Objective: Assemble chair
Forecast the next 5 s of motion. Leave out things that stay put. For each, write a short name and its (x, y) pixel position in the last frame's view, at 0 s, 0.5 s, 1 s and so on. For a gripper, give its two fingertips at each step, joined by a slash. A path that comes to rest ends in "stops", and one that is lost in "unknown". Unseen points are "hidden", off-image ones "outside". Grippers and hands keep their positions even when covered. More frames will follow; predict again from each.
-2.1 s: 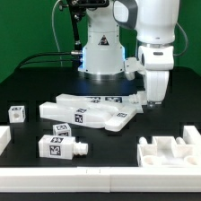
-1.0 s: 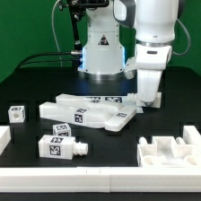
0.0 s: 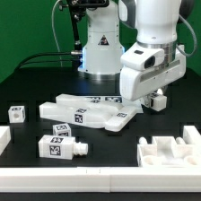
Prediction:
white threaded chair leg: (154, 100) (158, 101) (163, 102) (164, 103) (163, 103) (163, 103) (163, 103) (163, 103) (163, 100) (165, 73) (166, 67)
gripper: (151, 105)/(158, 101) (151, 104)/(160, 102) (159, 105)/(169, 104) (155, 105)/(173, 104) (145, 101)/(172, 99) (152, 100)/(179, 98) (152, 101)/(179, 102) (152, 103)/(179, 105) (159, 102)/(170, 103) (156, 73)/(169, 72) (160, 72)/(174, 71)

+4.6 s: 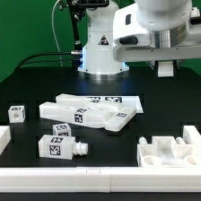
white threaded chair leg: (165, 67) (166, 67) (167, 72) (166, 85) (177, 91) (187, 103) (193, 112) (193, 124) (194, 135) (194, 138) (193, 139)
gripper: (157, 68)/(171, 67) (160, 72)/(174, 71) (159, 64)/(175, 62) (159, 75)/(177, 72) (164, 76)/(183, 73) (174, 88)/(193, 86) (195, 103)/outside (190, 110)/outside (189, 122)/outside (189, 127)/outside (189, 127)/outside

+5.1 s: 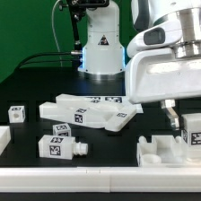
gripper: (186, 127)/outside (175, 129)/outside (178, 129)/outside (187, 127)/outside (194, 128)/outside (197, 129)/outside (182, 123)/outside (183, 129)/outside (191, 129)/outside (189, 130)/outside (189, 129)/outside

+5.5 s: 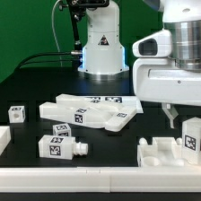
gripper: (183, 127)/outside (178, 133)/outside (186, 133)/outside (189, 131)/outside (191, 129)/outside (184, 128)/outside (178, 131)/outside (180, 136)/outside (189, 133)/outside (187, 131)/outside (188, 130)/(199, 136)

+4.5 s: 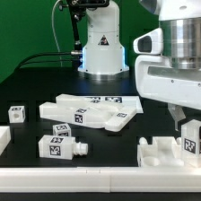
gripper: (187, 131)/outside (188, 130)/(199, 136) (173, 128)/outside (180, 132)/outside (189, 131)/outside (192, 130)/outside (195, 129)/outside (185, 127)/outside (178, 130)/outside (183, 131)/outside (187, 131)/outside

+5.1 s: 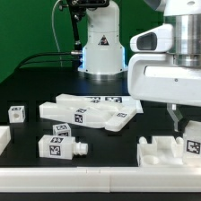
gripper: (186, 131)/outside (186, 127)/(199, 132) (189, 127)/(195, 134) (189, 126)/(189, 132) (187, 120)/(190, 133) (178, 108)/(182, 120) (153, 111)/(167, 121) (145, 113)/(163, 121) (106, 119)/(121, 127) (93, 126)/(106, 134) (80, 134)/(90, 144)

